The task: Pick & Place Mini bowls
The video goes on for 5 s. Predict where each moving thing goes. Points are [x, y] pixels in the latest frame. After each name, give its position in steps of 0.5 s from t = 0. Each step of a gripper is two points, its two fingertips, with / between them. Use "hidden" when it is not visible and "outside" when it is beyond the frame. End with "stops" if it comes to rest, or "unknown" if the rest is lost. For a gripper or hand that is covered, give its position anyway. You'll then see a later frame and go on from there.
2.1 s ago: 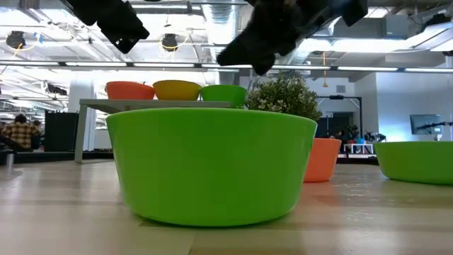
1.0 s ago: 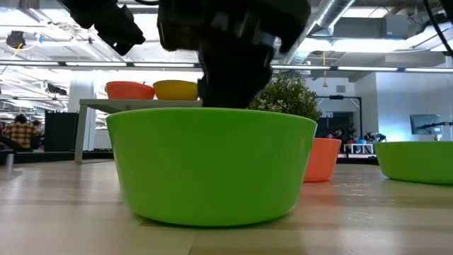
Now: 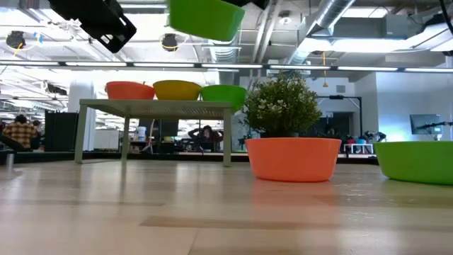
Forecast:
small green bowl: [205, 16] [228, 62] [227, 73] [227, 82] [225, 89] stops
robot's left gripper: [120, 31]/[110, 22] [118, 30]/[108, 21] [118, 30]/[109, 21] [118, 30]/[109, 21] [118, 30]/[109, 21] [118, 30]/[109, 21] [118, 30]/[109, 21] [114, 29]/[106, 18] [2, 44]/outside outside outside
robot's right gripper: [216, 21]/[216, 21] [237, 62]/[237, 62] [237, 69]/[237, 69] [235, 75]/[235, 75] [235, 90]/[235, 90] [233, 91]/[236, 92] [219, 61]/[222, 64] [203, 9]/[205, 13] [207, 3]/[207, 8] outside outside/[197, 5]

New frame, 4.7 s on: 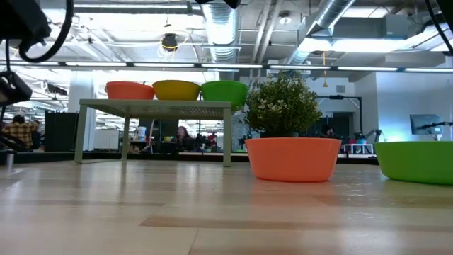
small yellow bowl: hidden hidden [0, 78] [108, 20] [173, 35] [179, 46] [180, 57] [179, 68] [177, 80] [176, 85] [176, 84]
robot's left gripper: outside outside outside [123, 37]/[123, 36] [158, 35]/[158, 35] [157, 55]/[157, 55] [161, 61]/[161, 60] [160, 78]/[160, 77] [159, 80]/[160, 79] [159, 80]/[161, 79] [156, 59]/[158, 58]
robot's right gripper: outside/[197, 1] [197, 1]/[198, 6] [197, 0]/[198, 6] [201, 3]/[202, 9] [214, 13]/[215, 18] [222, 18]/[222, 23] [223, 18]/[223, 23] [223, 18]/[224, 23] [223, 18]/[223, 23] [223, 17]/[224, 22] [225, 13]/[225, 18]

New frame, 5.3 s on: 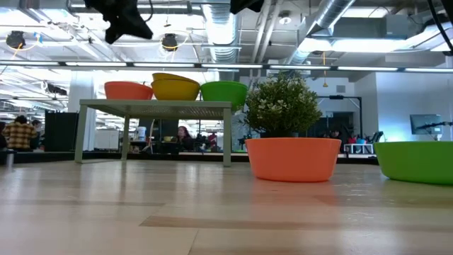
small orange bowl: [293, 159] [293, 159] [293, 159] [293, 159] [292, 159] [280, 159] [273, 159] [273, 158] [269, 157] [232, 126] [187, 88]
robot's left gripper: [148, 37]/[149, 35] [140, 6]/[138, 2] [131, 22]/[128, 18] [135, 17]/[132, 12] [137, 14]/[134, 10] [138, 12]/[135, 8] [139, 11]/[136, 7] [139, 10]/[137, 6] outside [115, 12]/[109, 6] [148, 53]/[134, 48]
robot's right gripper: [233, 5]/[232, 11] [276, 68]/[272, 72] [313, 113]/[306, 117] [303, 139]/[297, 141] [292, 139]/[286, 141] [287, 141]/[287, 141] [281, 141]/[278, 142] [282, 150]/[278, 151] [282, 161]/[281, 161] [228, 106]/[228, 107] [183, 56]/[183, 56]

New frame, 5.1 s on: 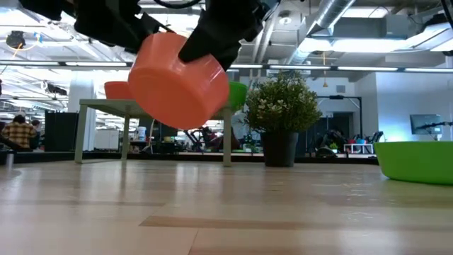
small orange bowl: [178, 81] [175, 84] [156, 89] [130, 92] [125, 50] [130, 38] [122, 55] [122, 78] [125, 81] [125, 87] [125, 90]
robot's left gripper: [150, 54]/[134, 47] [139, 76]/[132, 73] [119, 65]/[118, 65] [101, 71]/[101, 71] [110, 37]/[110, 36] [125, 36]/[125, 36] [119, 51]/[119, 51] [121, 72]/[121, 72] [122, 74]/[121, 74] [123, 78]/[122, 79] [122, 58]/[120, 58]
robot's right gripper: [182, 56]/[182, 56] [172, 46]/[171, 50] [165, 50]/[165, 55] [171, 55]/[170, 60] [176, 61]/[175, 65] stops

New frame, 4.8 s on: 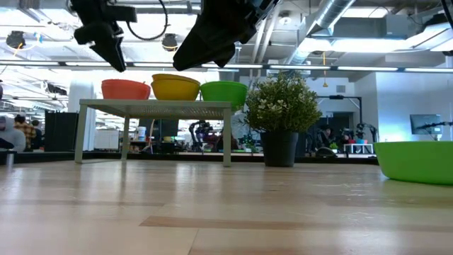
small green bowl: [429, 162] [429, 162] [429, 162] [429, 162] [429, 162] [429, 162] [429, 162] [429, 162] [429, 162] [429, 162] [415, 156]
robot's left gripper: [122, 68]/[121, 70] [111, 43]/[107, 38] [121, 52]/[112, 45] [118, 73]/[109, 68] [119, 73]/[110, 67] [133, 46]/[123, 42] [134, 43]/[124, 40] stops
robot's right gripper: [177, 62]/[176, 66] [168, 53]/[168, 58] [147, 31]/[148, 37] [146, 31]/[148, 38] [158, 11]/[161, 31] [276, 42]/[277, 56] [356, 43]/[351, 47] [392, 56]/[392, 59] [409, 114]/[411, 118] [421, 160]/[423, 160] [416, 164]/[416, 164]

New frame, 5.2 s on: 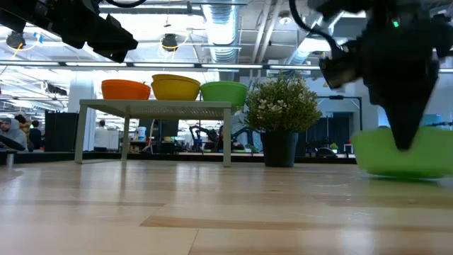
small green bowl: [406, 152] [316, 79] [257, 40] [234, 38] [229, 47] [227, 58] [226, 67] [229, 68] [229, 77] [227, 81] [226, 84]
robot's right gripper: [403, 151]/[403, 152] [315, 57]/[315, 58] [252, 21]/[252, 22] [229, 31]/[229, 31] [230, 54]/[230, 54] [231, 56]/[231, 56] [230, 67]/[230, 67] [235, 69]/[235, 69] [232, 80]/[232, 80] stops

